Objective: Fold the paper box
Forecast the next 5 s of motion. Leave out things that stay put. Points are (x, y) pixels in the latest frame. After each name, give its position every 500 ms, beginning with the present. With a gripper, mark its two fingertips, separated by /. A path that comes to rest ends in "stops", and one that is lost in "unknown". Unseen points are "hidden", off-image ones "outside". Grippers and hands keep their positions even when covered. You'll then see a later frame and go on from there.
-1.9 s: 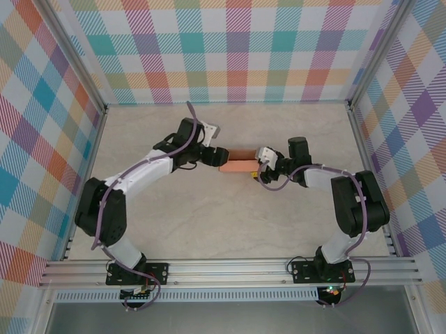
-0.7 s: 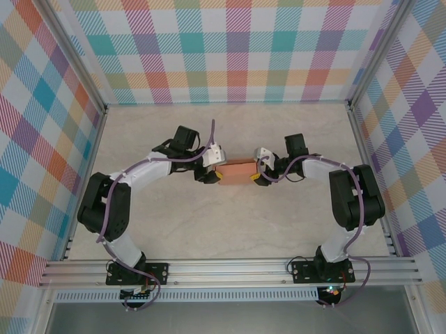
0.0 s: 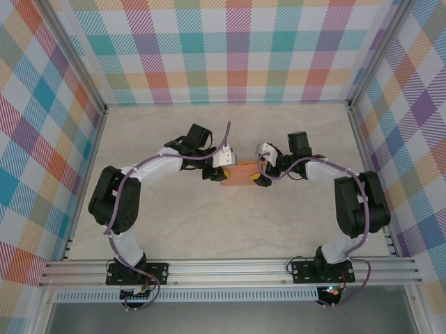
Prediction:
robot's right gripper: (251, 177)/(257, 155) (280, 126)/(301, 125) (265, 147)/(278, 160) (255, 153)/(264, 163) (255, 154)/(263, 163) (258, 160)/(265, 167) (255, 159)/(262, 167) (257, 161)/(262, 167) (257, 161)/(263, 168) (257, 163)/(263, 169) (258, 161)/(274, 176)

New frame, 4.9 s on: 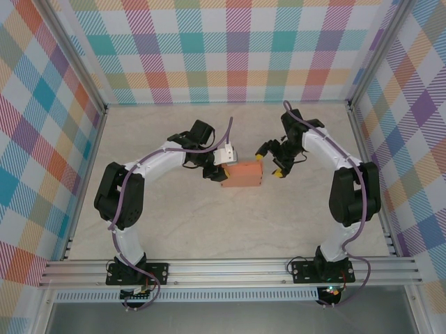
robot's left gripper: (228, 167)/(228, 177) (228, 168)/(228, 177) (228, 168)/(229, 177) (225, 168)/(226, 178) (225, 169)/(226, 179) (216, 147)/(222, 158) (191, 159)/(202, 162) (202, 167)/(213, 171) (207, 166)/(217, 170) stops
robot's right gripper: (258, 160)/(272, 173) (254, 163)/(265, 183) (253, 165)/(257, 178) (252, 165)/(257, 182) (253, 170)/(256, 181) stops

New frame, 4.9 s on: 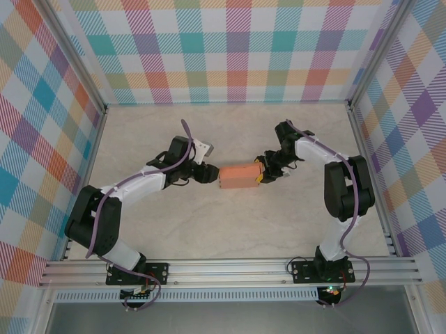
robot's left gripper: (208, 168)/(218, 173) (196, 155)/(212, 165) (208, 153)/(221, 159) (211, 158)/(223, 165) stops
robot's right gripper: (254, 171)/(257, 180) (254, 170)/(256, 179) (254, 170)/(256, 179) (253, 170)/(256, 179) (253, 169)/(256, 180) (253, 166)/(257, 181) (257, 162)/(263, 178) (258, 161)/(265, 173) (257, 158)/(266, 171) (255, 158)/(262, 169) (255, 160)/(260, 169)

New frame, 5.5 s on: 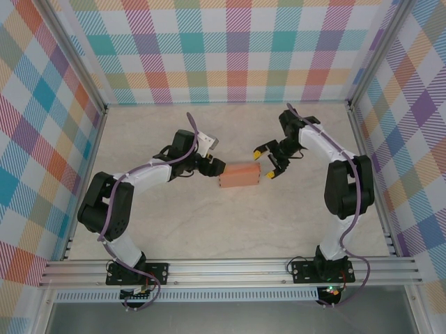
robot's right gripper: (255, 160)/(265, 175) (257, 160)/(267, 174) (263, 175)/(272, 186) (260, 161)/(270, 173) (261, 166)/(271, 177) (253, 167)/(264, 177) (245, 164)/(257, 174) (238, 171)/(250, 179) (237, 171)/(249, 179) (237, 170)/(248, 179) (238, 168)/(252, 181)

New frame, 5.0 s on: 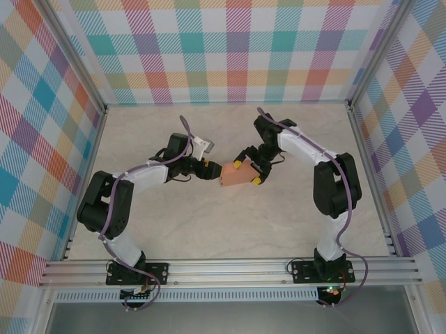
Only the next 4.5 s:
robot's left gripper: (212, 165)/(222, 170) (212, 165)/(222, 170) (204, 166)/(218, 174) (173, 146)/(195, 154) (141, 148)/(167, 149) (139, 168)/(164, 167) (144, 169)/(167, 168) stops
robot's right gripper: (238, 168)/(252, 181) (238, 160)/(249, 176) (235, 163)/(243, 173) (237, 172)/(250, 187) (264, 147)/(287, 153) (300, 159)/(327, 159) (296, 165)/(319, 165) (291, 164)/(313, 162) (293, 160)/(315, 159) (293, 160)/(315, 160)

